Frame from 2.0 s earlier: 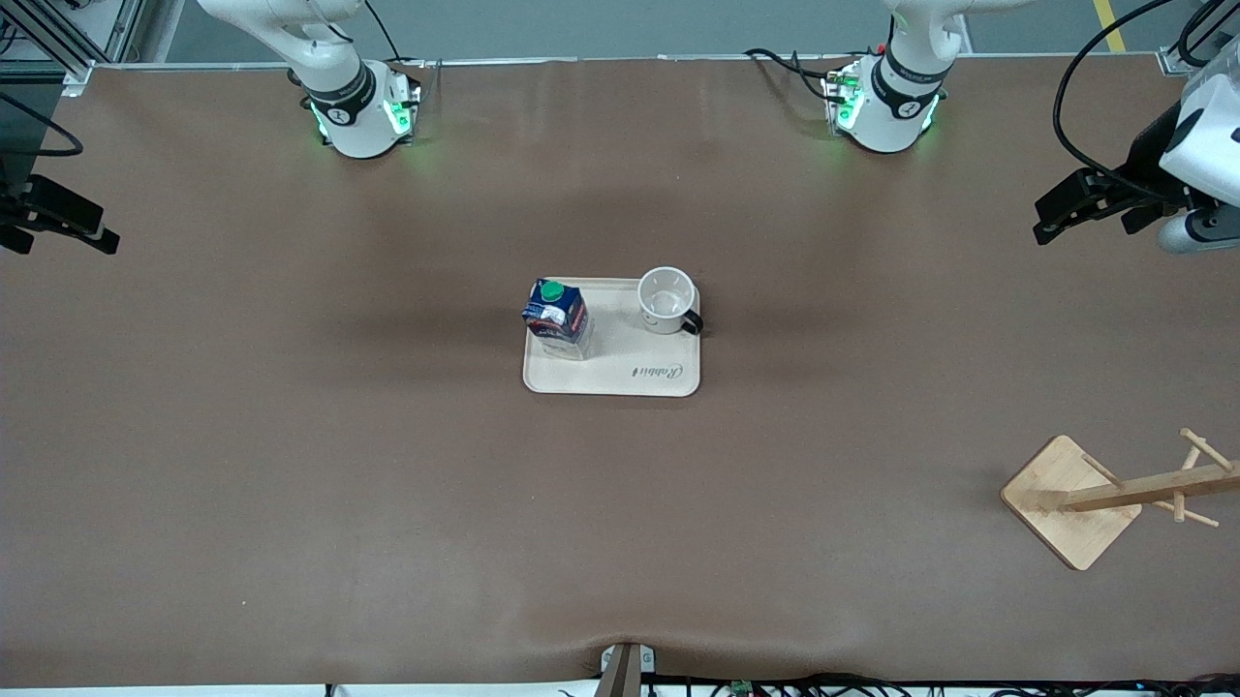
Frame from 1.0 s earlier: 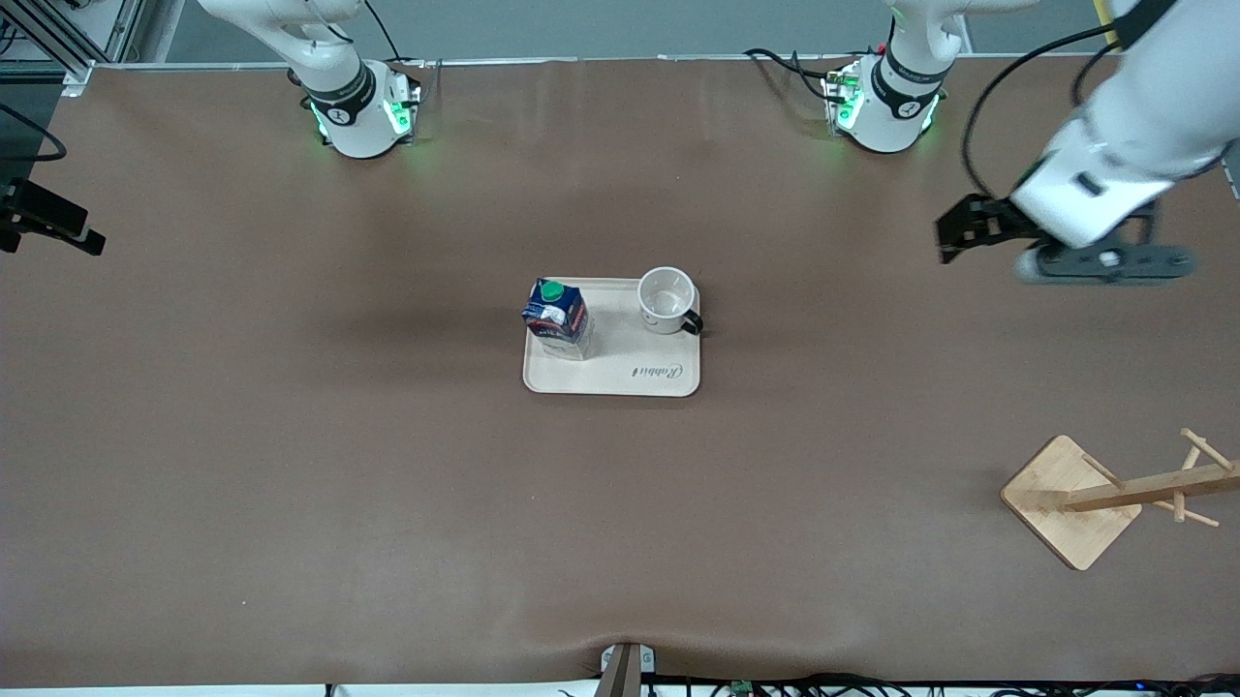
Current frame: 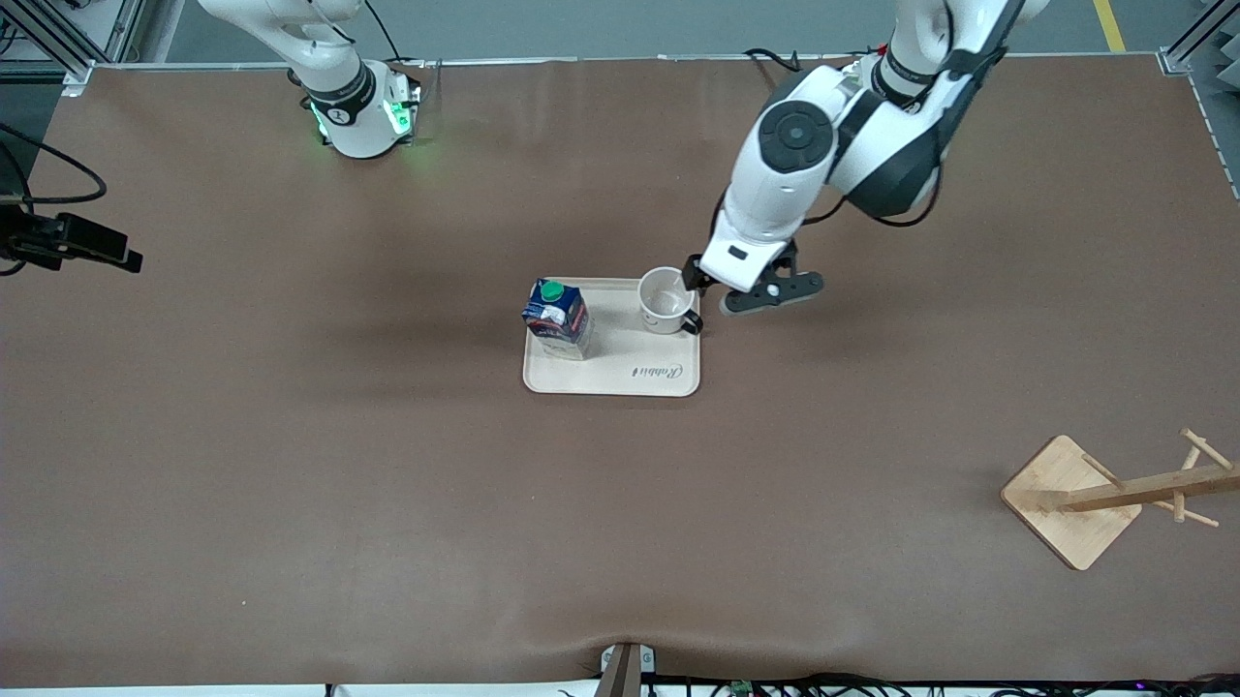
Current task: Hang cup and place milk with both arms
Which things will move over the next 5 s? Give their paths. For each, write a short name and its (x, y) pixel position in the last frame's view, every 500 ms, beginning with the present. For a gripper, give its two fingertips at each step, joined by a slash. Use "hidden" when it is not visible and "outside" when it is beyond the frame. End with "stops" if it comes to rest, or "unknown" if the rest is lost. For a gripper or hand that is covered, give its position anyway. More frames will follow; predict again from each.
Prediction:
white smiley mug: (668, 302) (668, 302) (668, 302) (657, 319) (695, 335) (735, 351) (863, 364) (991, 372) (1080, 369) (1116, 362) (1143, 360)
robot's left gripper: (701, 289)/(757, 275) (668, 281)/(715, 262) (663, 296)/(695, 277) (673, 306)/(675, 305) (687, 323)/(690, 321) (754, 339)/(758, 338) (884, 357)/(888, 356) (1029, 371)/(1034, 370) (1115, 372)/(1120, 372) (1158, 369)/(1164, 371) (1183, 373)/(1188, 375)
robot's right gripper: (63, 262)/(137, 264) (63, 293)/(137, 296) (63, 305)/(137, 308) (101, 335)/(165, 341) (169, 336)/(227, 339) (287, 323)/(344, 329) (402, 297)/(465, 302) (493, 305)/(551, 308) (511, 297)/(568, 304) (535, 308)/(588, 320) (538, 308)/(578, 321)

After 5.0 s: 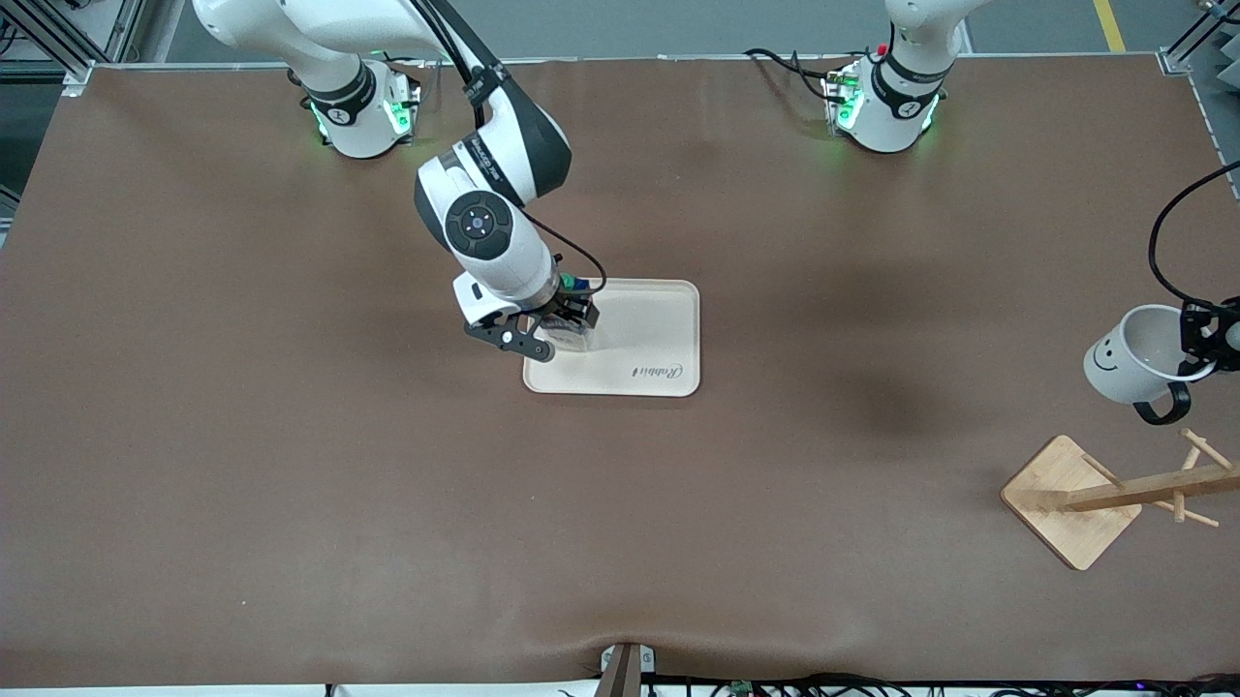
white smiley mug: (1143, 360) (1156, 370) (1166, 383) (1165, 389) (1163, 402) (1166, 429) (1165, 443) stops
blue and white milk carton: (568, 312) (484, 295) (300, 343) (248, 360) (234, 364) stops
robot's left gripper: (1183, 373)/(1188, 375) (1194, 385)/(1199, 387) (1204, 399)/(1209, 401) (1205, 405)/(1210, 407) (1205, 411)/(1209, 413) (1216, 422)/(1222, 424) (1203, 409)/outside (1167, 349)/outside (1116, 301)/(1195, 292) (1112, 295)/(1191, 287) (1072, 270)/(1157, 265)
robot's right gripper: (538, 308)/(578, 321) (448, 294)/(488, 313) (253, 346)/(291, 359) (186, 372)/(223, 379) (194, 368)/(228, 374) (195, 367)/(231, 375) (185, 367)/(234, 377) (155, 388)/(207, 398) (107, 398)/(168, 400) (63, 398)/(130, 399) (63, 309)/(132, 304)

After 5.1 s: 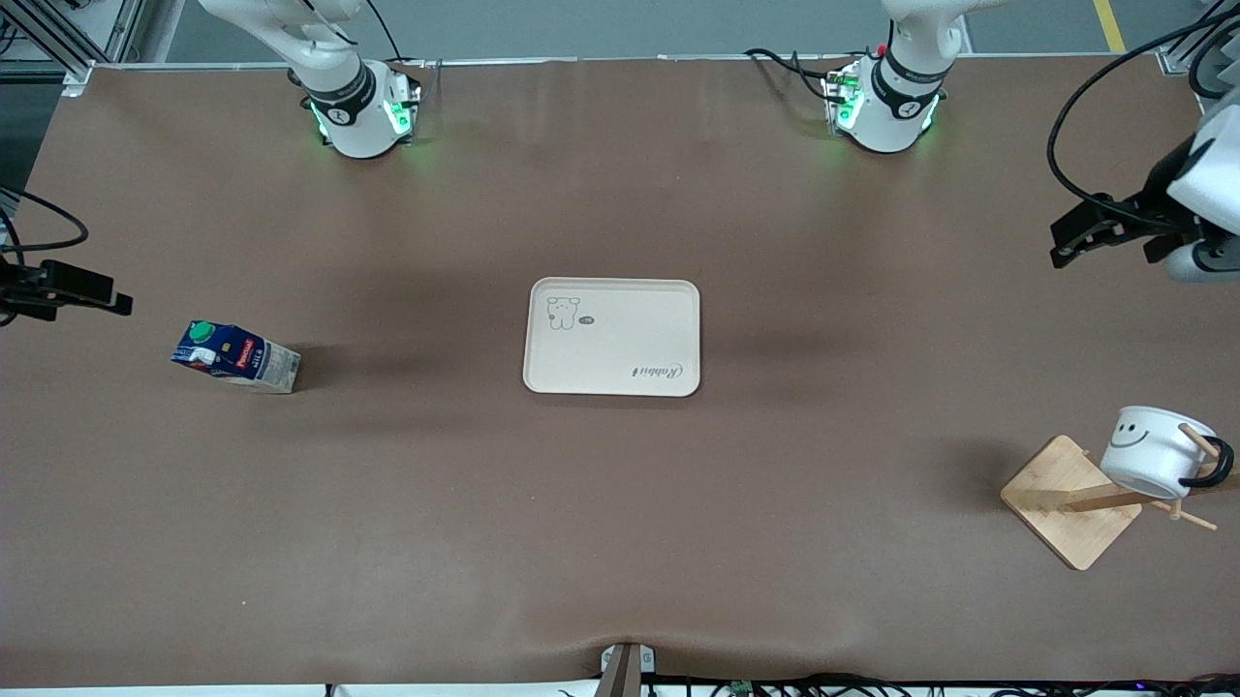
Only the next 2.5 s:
robot's left gripper: (1057, 260)/(1142, 255) (1054, 229)/(1137, 223) (1044, 224)/(1126, 220) (1048, 225)/(1131, 222) (1079, 223)/(1164, 219) (1076, 232)/(1160, 227)
robot's right gripper: (56, 312)/(126, 307) (12, 299)/(89, 296) (32, 270)/(107, 266) (22, 249)/(102, 256) (16, 247)/(97, 255) (12, 234)/(93, 240)

